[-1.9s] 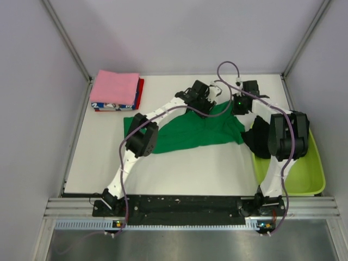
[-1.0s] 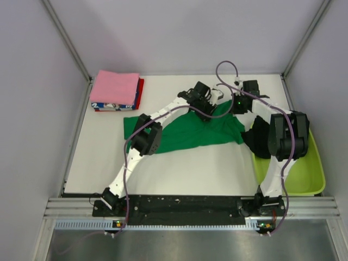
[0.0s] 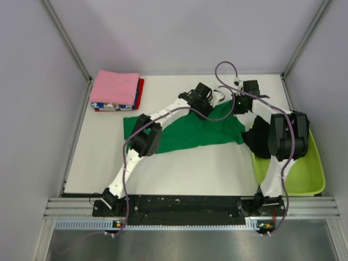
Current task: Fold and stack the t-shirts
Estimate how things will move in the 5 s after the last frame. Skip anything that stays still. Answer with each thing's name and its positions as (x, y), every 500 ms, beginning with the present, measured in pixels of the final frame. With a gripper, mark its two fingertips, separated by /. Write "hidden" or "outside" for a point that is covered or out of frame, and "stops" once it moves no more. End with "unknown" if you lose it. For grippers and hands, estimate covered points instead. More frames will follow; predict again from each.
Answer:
green t-shirt: (186, 130) (186, 130) (186, 129) (186, 129) (184, 130) (183, 132) (180, 133) (179, 131) (178, 128) (175, 128) (178, 130)
lime green plastic bin: (288, 158) (288, 158) (288, 158) (288, 158) (287, 157) (282, 154) stops
robot's left gripper: (206, 118)/(206, 118) (205, 113)/(205, 113) (201, 115)/(203, 116) (185, 104)/(191, 111) (131, 144)/(136, 150) (126, 154)/(132, 160) (119, 144)/(125, 150) (115, 146)/(121, 151) (112, 160)/(118, 166) (118, 138)/(124, 143) (126, 147)/(130, 153)
robot's right gripper: (231, 113)/(231, 113) (230, 110)/(230, 110) (230, 108)/(234, 107) (242, 104)/(244, 104) (240, 136)/(240, 136) (238, 127)/(238, 127) (223, 106)/(224, 106) (214, 104)/(214, 104) (203, 88)/(204, 88) (231, 106)/(232, 107) (224, 95)/(225, 95)

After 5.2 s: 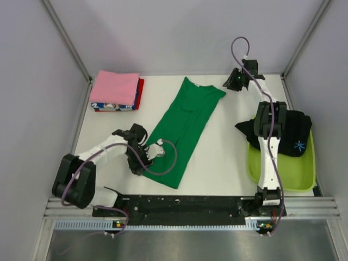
green t-shirt: (181, 132) (181, 132) (181, 132) (181, 131) (183, 125) (186, 116) (186, 115) (186, 115) (188, 114) (190, 112) (184, 128)
robot's left gripper: (138, 167)/(141, 174) (134, 156)/(136, 166) (137, 161)/(134, 176) (138, 168)/(137, 170) (145, 151)/(145, 151) (162, 116)/(162, 116) (167, 109)/(167, 109) (167, 96)/(170, 102) (161, 117)/(161, 128) (158, 130)/(157, 138) (154, 143)/(154, 143)
robot's right gripper: (223, 86)/(226, 88) (192, 122)/(199, 107) (178, 192)/(173, 179) (173, 184)/(172, 182) (179, 163)/(180, 162) (199, 130)/(199, 130) (201, 123)/(202, 122) (208, 114)/(211, 111) (193, 136)/(198, 123) (194, 150)/(195, 146) (195, 155)/(195, 155)

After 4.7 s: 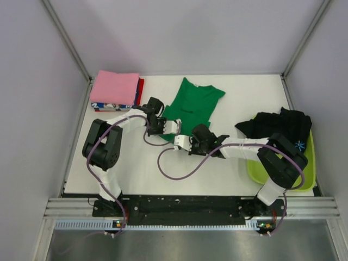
green t-shirt: (190, 112) (180, 141) (181, 146) (181, 137) (185, 129) (187, 123) (188, 122) stops
robot's left gripper: (158, 134)/(158, 134) (148, 162)/(148, 162) (154, 144)/(154, 144) (165, 117)/(165, 117) (169, 109)/(169, 109) (164, 98)/(170, 105) (164, 105)/(168, 108) (172, 103)/(175, 105) (159, 100)/(168, 102) (162, 115)/(170, 115) (170, 117)/(170, 117)
robot's right gripper: (195, 148)/(195, 148) (196, 174)/(196, 173) (203, 155)/(203, 154) (209, 131)/(209, 130) (211, 122)/(211, 122) (215, 112)/(220, 111) (206, 114)/(208, 114) (207, 111)/(208, 111) (207, 108)/(212, 109) (207, 108)/(223, 109) (212, 112)/(228, 112)

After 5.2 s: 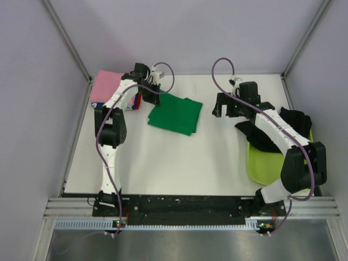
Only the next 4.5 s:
green t-shirt: (175, 113) (150, 100) (138, 94) (129, 88) (117, 84) (115, 85) stops
robot's left gripper: (160, 106)/(160, 106) (138, 87)/(138, 87) (126, 77)/(126, 77) (116, 68)/(116, 68) (104, 65)/(104, 65) (80, 74)/(96, 83) (105, 82)/(122, 92) (131, 131)/(145, 141) (131, 132)/(146, 139) (128, 130)/(144, 136)
robot's right gripper: (213, 113)/(230, 112) (215, 116)/(233, 114) (217, 120)/(235, 119) (218, 122)/(236, 119) (219, 122)/(237, 119) (219, 123)/(237, 120) (221, 120)/(239, 118) (229, 128)/(249, 126) (233, 134)/(253, 134) (233, 133)/(252, 133)

